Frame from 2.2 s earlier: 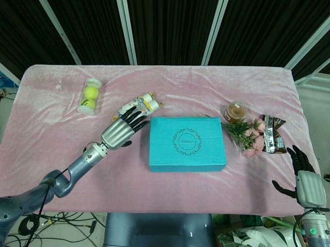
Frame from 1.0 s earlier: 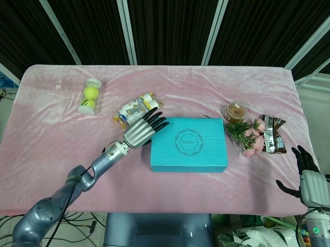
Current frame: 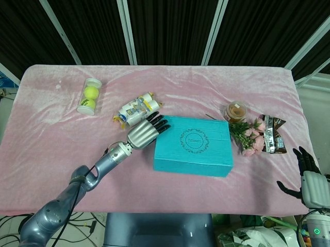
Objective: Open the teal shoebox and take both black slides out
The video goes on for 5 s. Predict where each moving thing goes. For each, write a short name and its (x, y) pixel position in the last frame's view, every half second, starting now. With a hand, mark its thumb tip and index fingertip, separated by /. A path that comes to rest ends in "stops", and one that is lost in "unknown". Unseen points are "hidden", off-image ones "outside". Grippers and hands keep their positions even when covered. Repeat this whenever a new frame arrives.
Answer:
teal shoebox: (193, 146) (196, 146) (201, 143) (200, 136) (200, 124) (197, 119) (196, 125) (196, 125) (196, 125) (191, 125) (183, 131)
black slide sandal: hidden hidden hidden (196, 137) (196, 137) (196, 137) (196, 137) (196, 137) (196, 137) (192, 139) (183, 146)
black slide sandal: hidden hidden hidden (193, 159) (194, 160) (194, 160) (194, 160) (194, 160) (194, 160) (189, 160) (176, 169)
left robot hand: (156, 139)/(171, 126) (157, 136)/(169, 125) (160, 136)/(166, 122) (158, 131)/(160, 115) (159, 124)/(158, 109) (151, 120)/(148, 106) (139, 132)/(143, 113) (151, 150)/(165, 132) (157, 155)/(172, 141) (152, 157)/(161, 149) (139, 169)/(153, 155)

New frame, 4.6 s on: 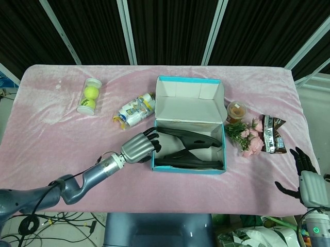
teal shoebox: (189, 125) (181, 132) (185, 134) (186, 136) (186, 136) (186, 136) (186, 136) (186, 139) (185, 145) (177, 145) (175, 142)
black slide sandal: (191, 139) (181, 148) (185, 148) (185, 149) (186, 149) (186, 149) (185, 150) (185, 153) (184, 153) (174, 138) (159, 120)
black slide sandal: (188, 161) (174, 171) (176, 171) (176, 172) (176, 172) (176, 172) (176, 172) (176, 175) (174, 181) (161, 181) (156, 176)
left robot hand: (151, 157)/(158, 151) (136, 172)/(152, 156) (143, 158)/(155, 139) (153, 153)/(166, 136) (164, 152)/(177, 136) (170, 154)/(184, 139) (170, 156)/(183, 142) (170, 156)/(182, 144) (168, 155)/(178, 143) (158, 146)/(164, 131) (142, 135)/(145, 117)
right robot hand: (275, 182)/(290, 149) (272, 181)/(286, 148) (275, 182)/(290, 149) (276, 183)/(292, 150) (279, 184)/(296, 151) (282, 185)/(300, 153) (284, 186)/(301, 153) (284, 186)/(301, 154) (283, 186)/(300, 153) (281, 185)/(298, 153) (281, 183)/(297, 151)

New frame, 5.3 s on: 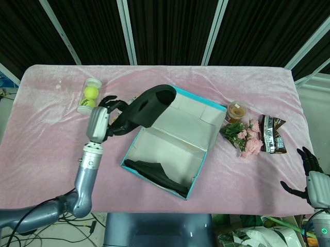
teal shoebox: (175, 142) (175, 142) (175, 142) (175, 142) (175, 142) (175, 142) (178, 139) (182, 135) stops
black slide sandal: (143, 110) (98, 126) (83, 138) (86, 141) (93, 142) stops
black slide sandal: (156, 176) (156, 176) (156, 176) (156, 176) (156, 176) (156, 176) (162, 174) (171, 171) stops
left robot hand: (124, 129)/(127, 108) (87, 138)/(90, 123) (72, 140)/(78, 118) (86, 149)/(96, 122) (114, 165)/(127, 142) (126, 183)/(142, 163) (145, 183)/(161, 163) (170, 180)/(182, 155) (164, 175)/(176, 151) (161, 171)/(177, 149) (173, 172)/(187, 154)
right robot hand: (280, 182)/(297, 149) (275, 173)/(288, 139) (268, 169)/(279, 134) (266, 169)/(277, 134) (267, 170)/(278, 136) (264, 170)/(275, 136) (266, 171)/(277, 137) (270, 172)/(282, 138) (272, 173)/(285, 139) (273, 174)/(286, 140) (276, 176)/(291, 142)

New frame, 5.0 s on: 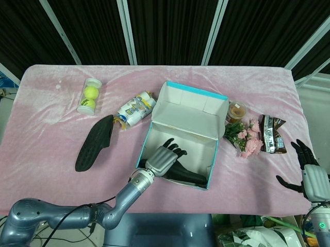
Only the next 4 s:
black slide sandal: (95, 143) (95, 143) (95, 143) (95, 143) (95, 143) (101, 148) (104, 149) (104, 149) (96, 146)
black slide sandal: (173, 171) (176, 164) (175, 152) (162, 133) (103, 122) (106, 131) (110, 138) (130, 155) (127, 155)
left robot hand: (173, 172)/(187, 154) (173, 169)/(183, 156) (166, 161)/(175, 143) (154, 151)/(158, 124) (103, 137)/(102, 115) (106, 142)/(102, 121) (100, 147)/(98, 117) (62, 150)/(43, 116) (41, 174)/(24, 137)
right robot hand: (276, 176)/(291, 142) (277, 176)/(292, 142) (274, 175)/(289, 141) (273, 174)/(288, 140) (268, 173)/(280, 139) (268, 174)/(279, 140) (268, 174)/(280, 140) (267, 172)/(278, 138) (276, 170)/(288, 137)

